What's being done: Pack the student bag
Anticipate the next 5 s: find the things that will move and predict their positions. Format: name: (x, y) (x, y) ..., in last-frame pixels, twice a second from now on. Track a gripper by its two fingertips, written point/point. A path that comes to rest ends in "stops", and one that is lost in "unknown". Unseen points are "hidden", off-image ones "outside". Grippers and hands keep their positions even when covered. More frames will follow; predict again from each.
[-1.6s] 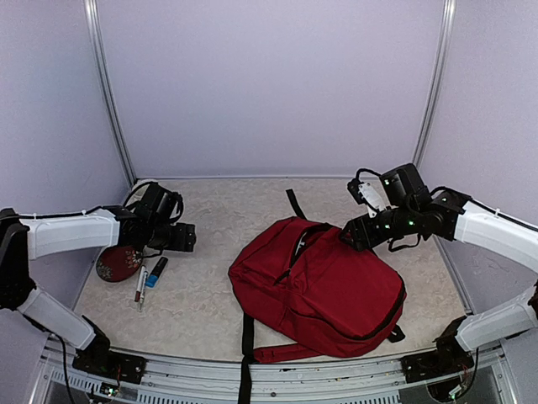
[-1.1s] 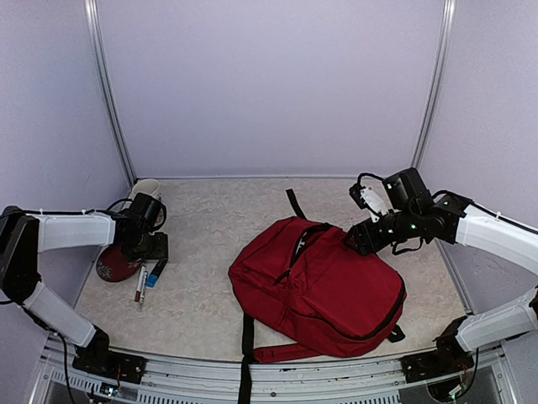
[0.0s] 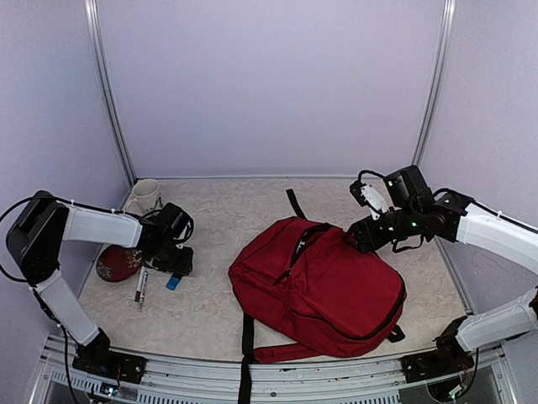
black highlighter with blue cap: (178, 275) (200, 239) (255, 204) (301, 202) (323, 233) (323, 239) (313, 230) (307, 236) (314, 250) (313, 250) (303, 250)
robot's left gripper: (177, 268)/(190, 269) (187, 267)/(191, 268) (259, 174)/(265, 176) (311, 184)/(316, 191) (285, 180)/(316, 204) (280, 235)/(297, 246) (284, 246)/(299, 255) (288, 245)/(295, 249) (286, 245)/(299, 253) (289, 248)/(297, 252) (292, 251)/(292, 251)
robot's right gripper: (344, 239)/(363, 229) (344, 232)/(363, 222) (310, 211)/(312, 200) (292, 214)/(289, 207) (314, 219)/(316, 213) (313, 248)/(317, 246) (303, 230)/(309, 228) (290, 234)/(300, 231) (303, 234)/(327, 222) (319, 265)/(328, 262) (302, 249)/(302, 249)

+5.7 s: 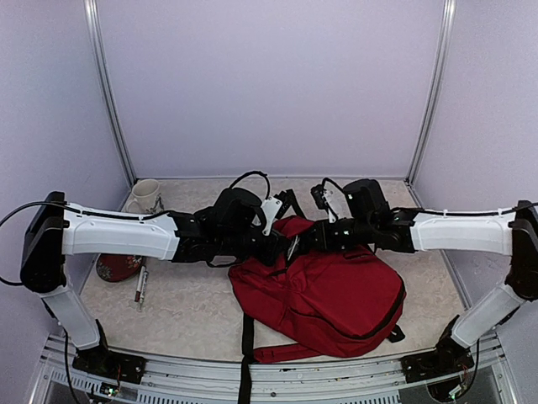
white pen with green end: (143, 290) (143, 290) (143, 290) (143, 290) (143, 290) (153, 288) (179, 281) (195, 277) (197, 276) (200, 276) (202, 276)
white marker with reddish-brown cap: (140, 284) (140, 284) (140, 284) (140, 284) (140, 284) hidden hidden hidden (190, 266) (183, 268) (175, 268)
robot's left gripper: (288, 243)/(288, 243) (289, 243)/(289, 243) (275, 236)/(290, 245) (184, 246)/(218, 247) (125, 288)/(156, 277) (143, 291)/(161, 283) (178, 278)/(188, 277) (187, 283)/(213, 285) (196, 268)/(209, 270) (195, 275)/(203, 275) (200, 274)/(201, 274)
robot's right gripper: (301, 237)/(303, 237) (309, 253)/(310, 253) (292, 243)/(295, 242) (326, 228)/(333, 224) (337, 239)/(344, 234) (339, 238)/(345, 233) stops

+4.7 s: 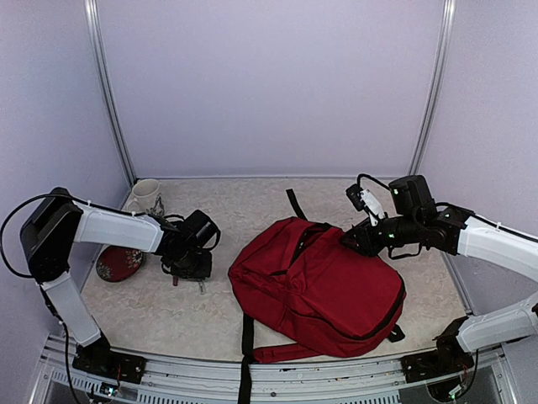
white pen with green end: (200, 276) (203, 275) (269, 214) (294, 221) (309, 229) (307, 237) (304, 244) (302, 252) (300, 257) stops
robot's left gripper: (197, 274)/(203, 275) (204, 270)/(206, 270) (270, 211)/(272, 212) (311, 224)/(312, 225) (286, 208)/(311, 225) (274, 234)/(298, 244) (276, 241)/(300, 252) (227, 210)/(262, 217) (193, 220)/(226, 220) (171, 249)/(206, 246) (163, 280)/(196, 277)
robot's right gripper: (340, 240)/(348, 235) (340, 236)/(348, 230) (327, 198)/(327, 190) (318, 204)/(315, 200) (324, 191)/(324, 190) (322, 215)/(323, 213) (309, 235)/(310, 233) (306, 254)/(313, 213) (317, 233)/(334, 191) (332, 220)/(355, 191) (340, 225)/(363, 204)

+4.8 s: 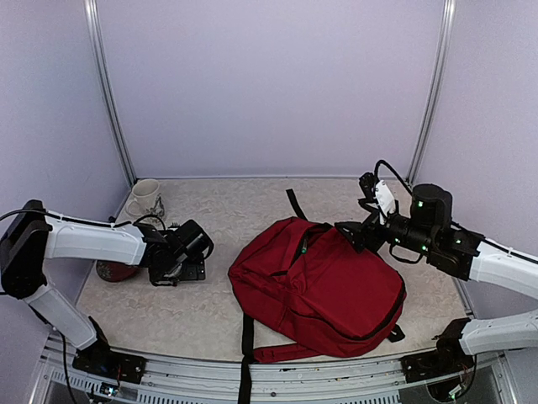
white marker with reddish-brown cap: (175, 268) hidden (175, 268) (175, 268) (178, 270) (179, 271) (182, 273) (189, 282) (208, 313) hidden hidden
robot's left gripper: (163, 271)/(197, 269) (161, 280)/(190, 275) (159, 272)/(184, 267) (164, 269)/(185, 265) (179, 265)/(180, 265) (180, 269)/(180, 269) (172, 276)/(186, 275) (192, 288)/(195, 288) (207, 321)/(223, 325) (203, 327)/(215, 331) (208, 328)/(210, 329)
robot's right gripper: (336, 224)/(359, 202) (343, 227)/(365, 207) (342, 229)/(364, 211) (349, 219)/(370, 200) (347, 222)/(368, 201) (334, 224)/(351, 200) (333, 221)/(350, 199) (336, 220)/(353, 197) stops

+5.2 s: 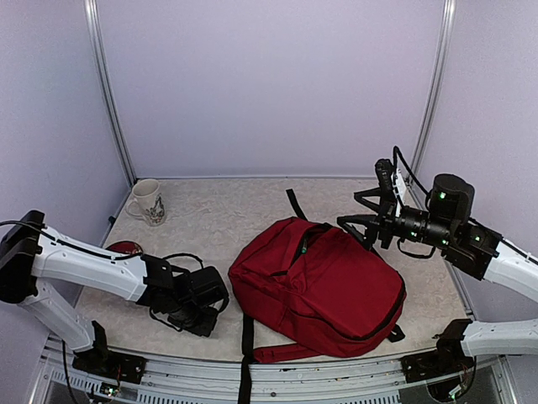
white marker with reddish-brown cap: hidden (224, 254) (261, 232) (296, 226) (316, 228) (316, 236) (309, 242) (309, 242) (308, 243) (306, 244) (301, 243)
robot's left gripper: (206, 327)/(207, 327) (198, 302)/(199, 302) (257, 250)/(258, 251) (285, 254)/(286, 255) (269, 242)/(301, 260) (256, 258)/(287, 270) (260, 268)/(289, 284) (252, 268)/(280, 284) (248, 270)/(276, 285) (246, 273)/(274, 287) (243, 274)/(271, 289)
robot's right gripper: (339, 219)/(355, 196) (333, 221)/(347, 199) (299, 227)/(297, 202) (291, 213)/(291, 211) (313, 203)/(313, 201) (316, 226)/(316, 223) (308, 238)/(309, 233) (309, 245)/(315, 207) (321, 227)/(328, 204) (320, 244)/(330, 240) (311, 241)/(314, 241)

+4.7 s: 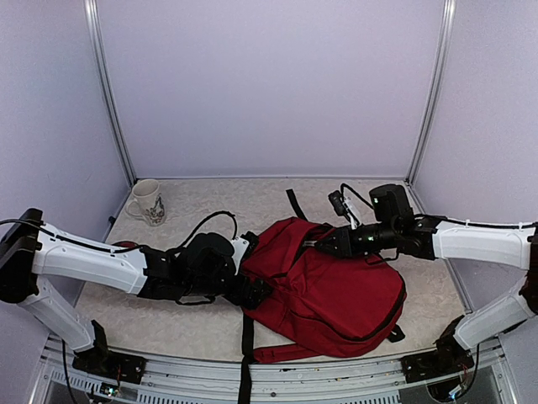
robot's left gripper: (243, 275)/(271, 290) (241, 276)/(270, 291) (239, 277)/(267, 292) (237, 278)/(263, 292) (216, 276)/(242, 281) (207, 289)/(235, 291) (232, 292)/(250, 295) (240, 290)/(240, 290) (221, 268)/(248, 281) (257, 252)/(284, 282) (285, 250)/(295, 262)
robot's right gripper: (315, 246)/(320, 245) (305, 242)/(307, 242) (280, 251)/(288, 248) (302, 241)/(313, 233) (255, 263)/(264, 247) (274, 278)/(277, 264) (279, 274)/(279, 269) (282, 249)/(282, 249) (287, 236)/(287, 236) (285, 231)/(285, 230) (289, 225)/(289, 225)

